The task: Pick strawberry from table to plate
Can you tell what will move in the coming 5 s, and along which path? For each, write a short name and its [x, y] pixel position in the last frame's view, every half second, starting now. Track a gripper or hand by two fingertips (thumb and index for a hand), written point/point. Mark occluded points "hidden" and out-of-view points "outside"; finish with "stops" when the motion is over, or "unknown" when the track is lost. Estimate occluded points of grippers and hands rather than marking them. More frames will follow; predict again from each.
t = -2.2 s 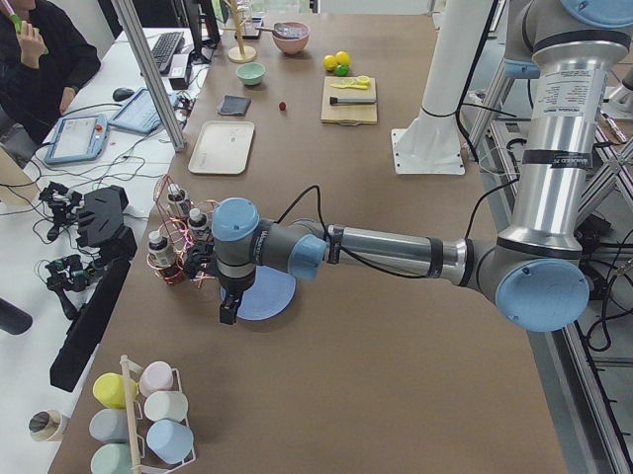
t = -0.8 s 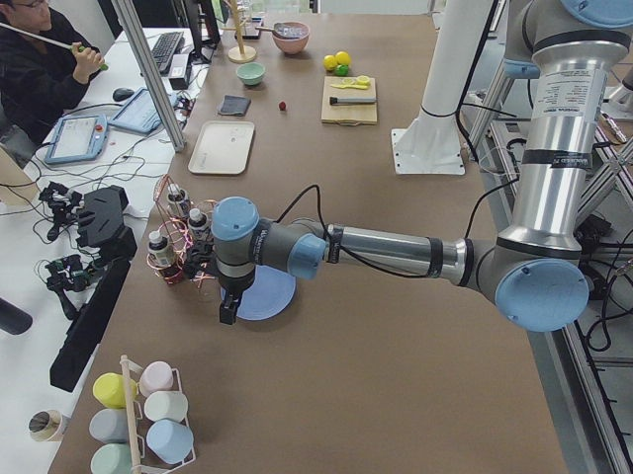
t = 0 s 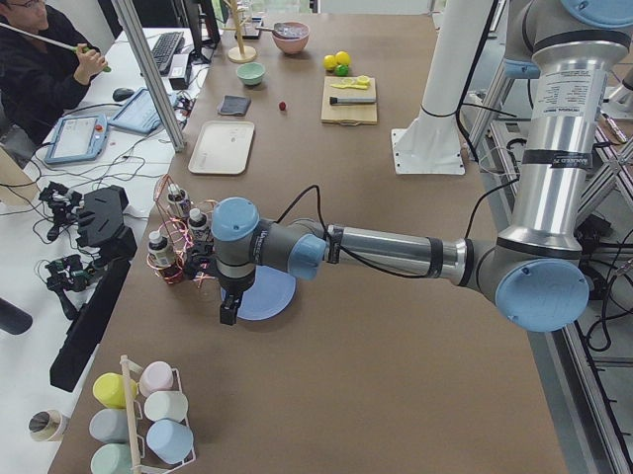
robot's left gripper: [232, 320]/[244, 289] [225, 308]/[240, 278] [213, 306]/[231, 277] [212, 319]/[230, 290] [225, 320]/[239, 291] [239, 320]/[251, 293] [244, 323]/[256, 297] [243, 327]/[255, 300] [241, 326]/[252, 298] [241, 329]/[251, 300] [236, 332]/[246, 304]
robot's right gripper: [312, 9]/[313, 2] [311, 9]/[312, 1] [304, 10]/[305, 2] [293, 20]/[294, 13] [288, 38]/[290, 31] [285, 47]/[288, 40] [284, 51]/[288, 44] stops

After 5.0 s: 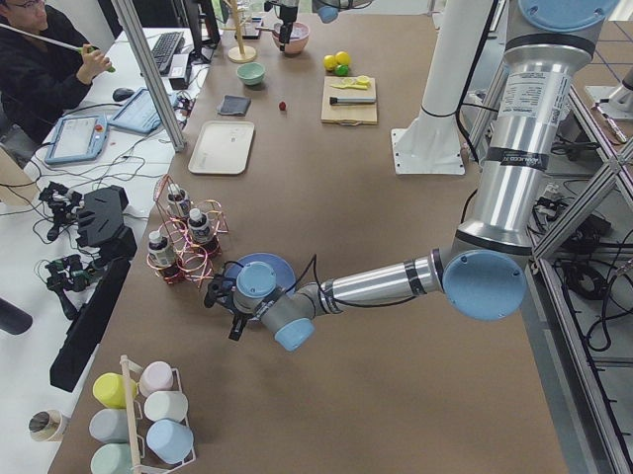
blue plate: [259, 285] [259, 285] [261, 283] [265, 277] [266, 251] [265, 215] [282, 179] [298, 144] [314, 137] [322, 135] [319, 141]
hand on the left: [85, 47]/[98, 52] [87, 47]/[100, 52] [88, 47]/[101, 52] [88, 47]/[101, 52] [88, 47]/[101, 52] [89, 47]/[102, 52] [89, 47]/[102, 52] [89, 47]/[102, 52] [89, 47]/[102, 52] [91, 50]/[103, 55] [95, 56]/[107, 60]
hand on the right: [90, 50]/[100, 63] [92, 50]/[102, 63] [93, 49]/[103, 63] [93, 49]/[103, 63] [93, 49]/[103, 63] [94, 49]/[104, 63] [94, 49]/[104, 63] [94, 49]/[104, 63] [94, 49]/[104, 63] [97, 53]/[107, 66] [104, 62]/[114, 74]
robot's left gripper: [236, 332]/[246, 304] [241, 329]/[251, 301] [248, 326]/[255, 304] [257, 310]/[258, 306] [262, 284]/[262, 282] [265, 245]/[265, 243] [284, 198]/[284, 196] [305, 170]/[305, 168] [326, 157]/[326, 156] [330, 158]/[330, 157] [323, 165]/[322, 163]
robot's right gripper: [282, 52]/[286, 45] [282, 52]/[286, 45] [282, 51]/[286, 44] [284, 50]/[288, 44] [286, 49]/[291, 43] [287, 51]/[291, 45] [285, 57]/[289, 50] [282, 70]/[286, 63] [283, 86]/[287, 77] [286, 93]/[291, 84] [288, 95]/[293, 86]

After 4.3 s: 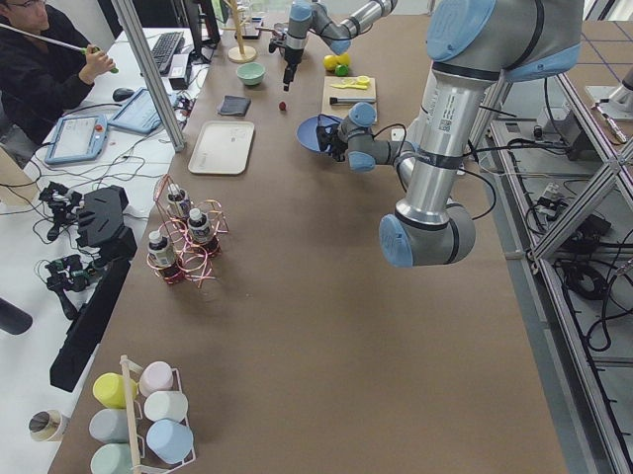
blue plate: [323, 133] [320, 139] [317, 145] stops
hand on the left: [89, 47]/[102, 52] [93, 54]/[105, 58] [97, 60]/[109, 64] [100, 64]/[113, 69] [103, 68]/[116, 74] stops
hand on the right: [94, 49]/[104, 63] [102, 59]/[111, 71] [109, 68]/[119, 78] [112, 73]/[123, 82] stops
robot's left gripper: [330, 156]/[330, 155] [326, 163]/[325, 162] [315, 170]/[312, 158] [305, 171]/[300, 149] [300, 171]/[295, 149] [297, 171]/[292, 149] [295, 172]/[290, 150] [285, 178]/[284, 155] [264, 195]/[266, 172] [261, 227]/[266, 203] [260, 244]/[266, 219]
robot's right gripper: [285, 91]/[290, 83] [287, 94]/[292, 85] [289, 98]/[293, 89] [283, 104]/[287, 94] [280, 108]/[282, 97] [281, 109]/[283, 104] [278, 103]/[279, 100] [277, 97]/[278, 94] [293, 108]/[293, 104] [316, 129]/[316, 125] [317, 142]/[316, 138]

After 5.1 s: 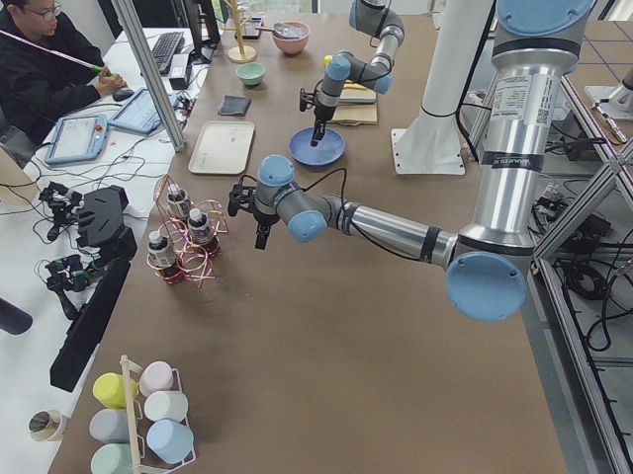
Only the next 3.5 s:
robot's left gripper: [260, 246]/[266, 221] [259, 246]/[265, 221] [259, 247]/[265, 221] [258, 253]/[265, 228] [252, 284]/[263, 256] [245, 313]/[259, 282] [255, 328]/[268, 296] [256, 329]/[268, 297]
robot's right gripper: [314, 145]/[314, 140] [311, 146]/[311, 137] [306, 120]/[308, 109] [296, 76]/[297, 64] [296, 44]/[296, 32] [307, 19]/[306, 9] [312, 13]/[312, 6] [312, 13]/[312, 5]

